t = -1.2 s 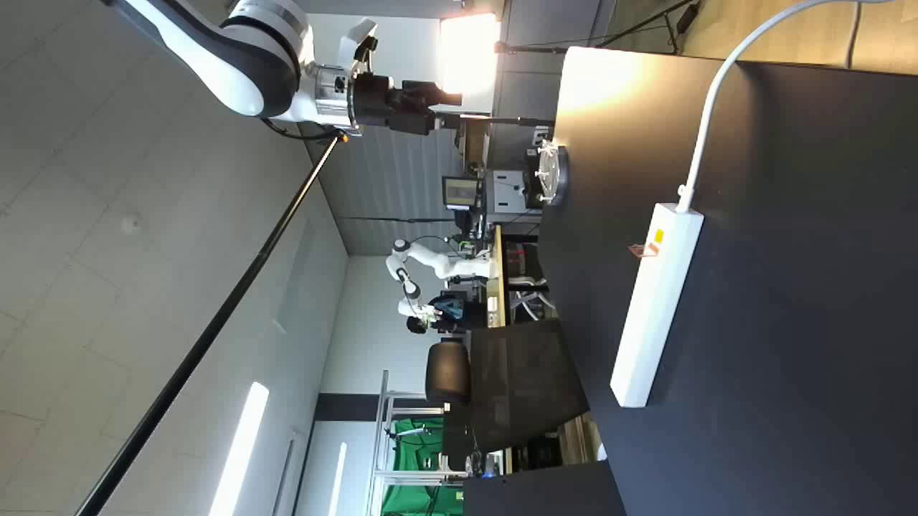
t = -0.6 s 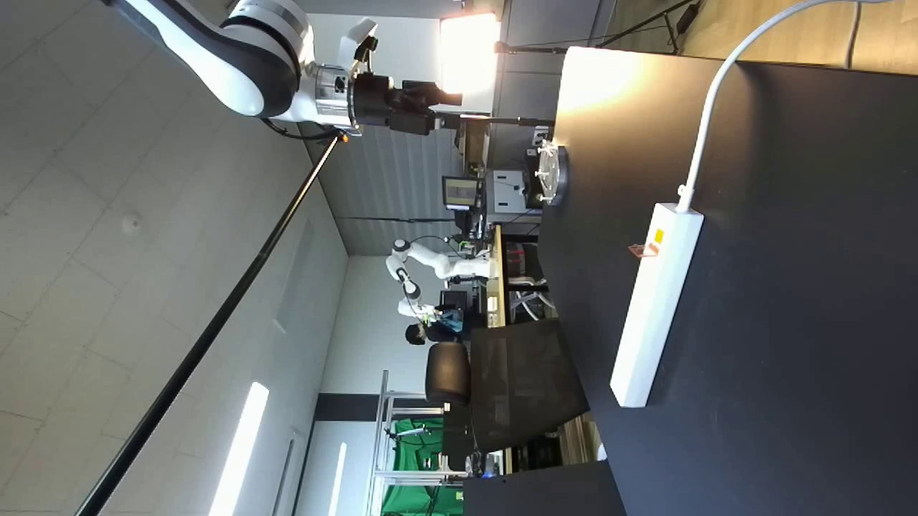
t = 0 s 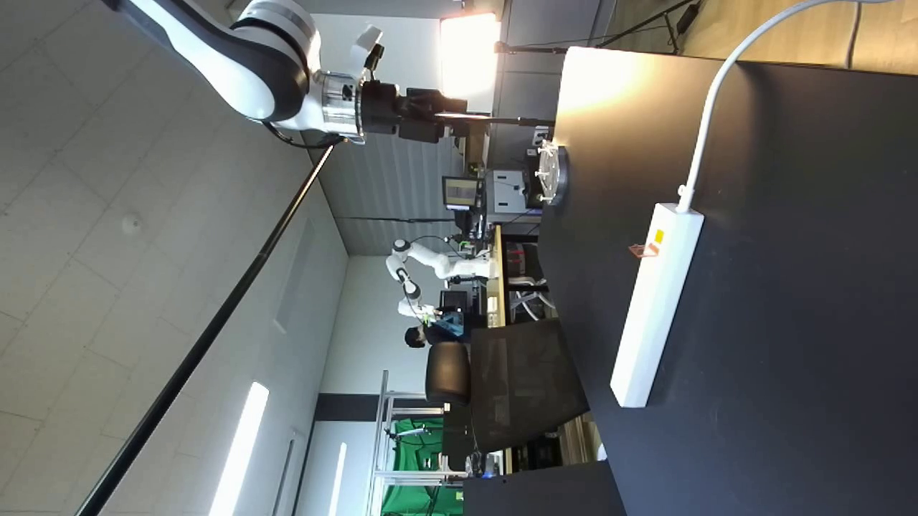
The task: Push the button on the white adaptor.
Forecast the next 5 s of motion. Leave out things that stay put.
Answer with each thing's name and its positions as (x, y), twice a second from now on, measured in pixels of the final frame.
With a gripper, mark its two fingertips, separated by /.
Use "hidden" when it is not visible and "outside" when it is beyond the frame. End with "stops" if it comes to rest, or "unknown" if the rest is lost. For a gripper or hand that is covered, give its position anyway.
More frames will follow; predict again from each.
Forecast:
black robot gripper: (468, 106)/(453, 120) (519, 144)/(498, 154) (598, 179)/(564, 182) (654, 203)/(644, 201) (658, 214)/(650, 212) (660, 221)/(654, 219) (652, 223)/(646, 220) (650, 228)/(644, 225) (657, 235)/(651, 232) (660, 242)/(654, 238) (656, 252)/(651, 247)

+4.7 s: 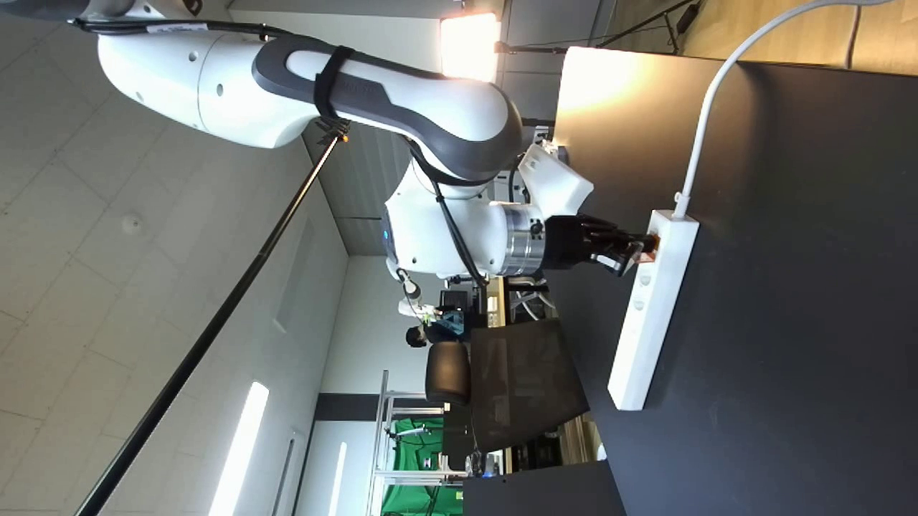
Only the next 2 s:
black robot gripper: (658, 245)/(653, 241) (653, 256)/(649, 251) (645, 263)/(642, 257) (619, 277)/(615, 270) (589, 278)/(580, 264)

